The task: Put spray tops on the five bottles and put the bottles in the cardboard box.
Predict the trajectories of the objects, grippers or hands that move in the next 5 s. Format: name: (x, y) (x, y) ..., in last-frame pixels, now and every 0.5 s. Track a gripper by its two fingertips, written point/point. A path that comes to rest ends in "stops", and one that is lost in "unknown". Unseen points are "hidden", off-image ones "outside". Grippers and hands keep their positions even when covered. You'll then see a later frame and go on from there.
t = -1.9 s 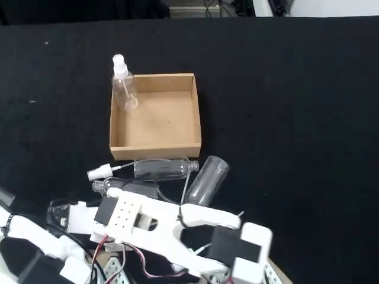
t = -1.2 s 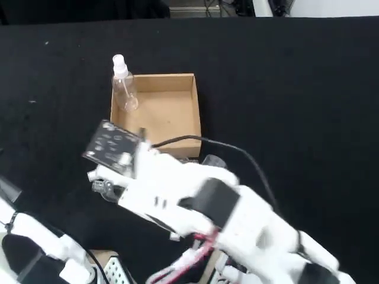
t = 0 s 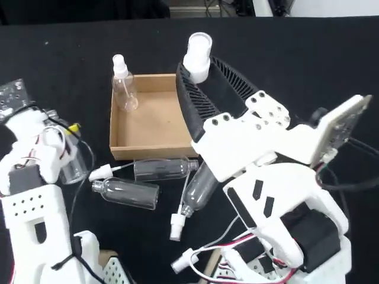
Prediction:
white spray top: (197, 63) (225, 47) (248, 34) (242, 35) (214, 40) (209, 35) (197, 38) (181, 44) (165, 54) (146, 69) (146, 87)
clear plastic bottle: (67, 151) (81, 143) (93, 136) (95, 134) (96, 135) (95, 124) (125, 122) (146, 126) stops
left gripper: (49, 130)/(79, 124) (65, 124)/(96, 120) (77, 119)/(110, 117) (76, 116)/(112, 115) (77, 117)/(112, 116) (73, 107)/(110, 104) (106, 102)/(143, 107) (131, 104)/(168, 115) stops
right gripper: (180, 63)/(210, 56) (208, 43)/(239, 39) (230, 28)/(262, 25) (224, 29)/(256, 27) (196, 37)/(229, 34) (192, 30)/(224, 28) (180, 35)/(212, 31) (164, 42)/(197, 38) (148, 54)/(180, 47) (130, 70)/(159, 59) (134, 88)/(162, 74)

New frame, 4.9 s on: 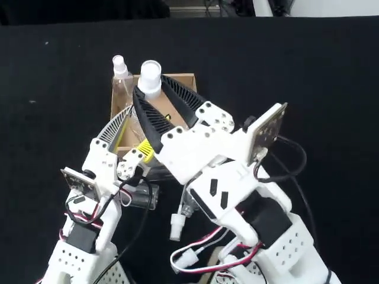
white spray top: (149, 83) (136, 99) (134, 103) (134, 104) (86, 110) (5, 121) hidden hidden hidden hidden hidden
clear plastic bottle: (146, 126) (146, 126) (146, 126) (146, 126) (103, 131) (31, 140) (5, 135) hidden hidden hidden hidden
left gripper: (133, 105)/(169, 115) (132, 105)/(169, 115) (132, 105)/(169, 115) (132, 105)/(169, 115) (84, 115)/(120, 117) (4, 132)/(37, 120) (0, 133)/(2, 113) (0, 153)/(0, 131) (0, 162)/(0, 140) (0, 169)/(0, 147) (0, 176)/(0, 154)
right gripper: (136, 86)/(162, 75) (128, 95)/(165, 68) (183, 74)/(202, 62) (226, 85)/(235, 83) (234, 100)/(242, 100) (229, 101)/(237, 101) stops

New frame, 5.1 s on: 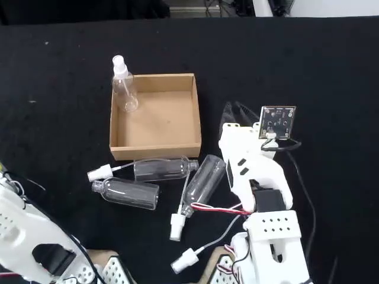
left gripper: (0, 177)/(0, 155) (0, 168)/(0, 147) (0, 159)/(0, 140) (0, 154)/(0, 135) (0, 154)/(0, 134) (0, 156)/(0, 137) outside outside outside outside outside

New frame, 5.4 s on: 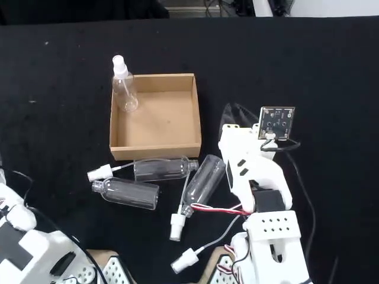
white spray top: hidden hidden hidden (45, 93) (86, 86) (102, 87) (108, 84) (113, 86) stops
clear plastic bottle: hidden hidden (4, 134) (70, 108) (107, 102) (121, 105) (124, 103) (127, 106) stops
left gripper: outside outside (0, 129)/(4, 112) (47, 91)/(83, 85) (85, 85)/(122, 82) (102, 86)/(139, 85) (106, 84)/(142, 85) (111, 86)/(144, 89) (112, 88)/(144, 91) (111, 88)/(142, 92) (110, 88)/(141, 91)

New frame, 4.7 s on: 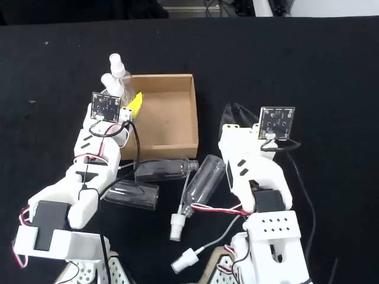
left gripper: (110, 88)/(141, 92) (110, 88)/(140, 91) (109, 88)/(140, 92) (109, 89)/(140, 94) (108, 89)/(144, 97) (103, 89)/(146, 99) (96, 89)/(140, 98) (95, 92)/(141, 102) (90, 102)/(140, 113) (79, 111)/(134, 122) (60, 115)/(116, 124)

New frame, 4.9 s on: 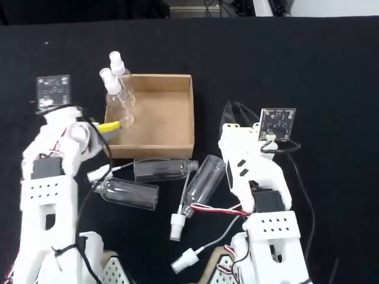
left gripper: (64, 114)/(121, 124) (43, 121)/(98, 123) (62, 125)/(101, 127) (80, 129)/(104, 130) (90, 131)/(107, 132) (81, 133)/(99, 132) (61, 143)/(79, 140) (40, 160)/(55, 152) (26, 163)/(37, 154) (23, 163)/(34, 153) (23, 163)/(34, 153)
right gripper: (229, 101)/(236, 102) (229, 101)/(236, 102) (228, 102)/(235, 103) (228, 103)/(235, 103) (228, 104)/(235, 104) (228, 104)/(235, 104) (205, 127)/(212, 125) (168, 167)/(173, 162) (127, 186)/(131, 177) (120, 202)/(125, 186) (114, 198)/(120, 182)

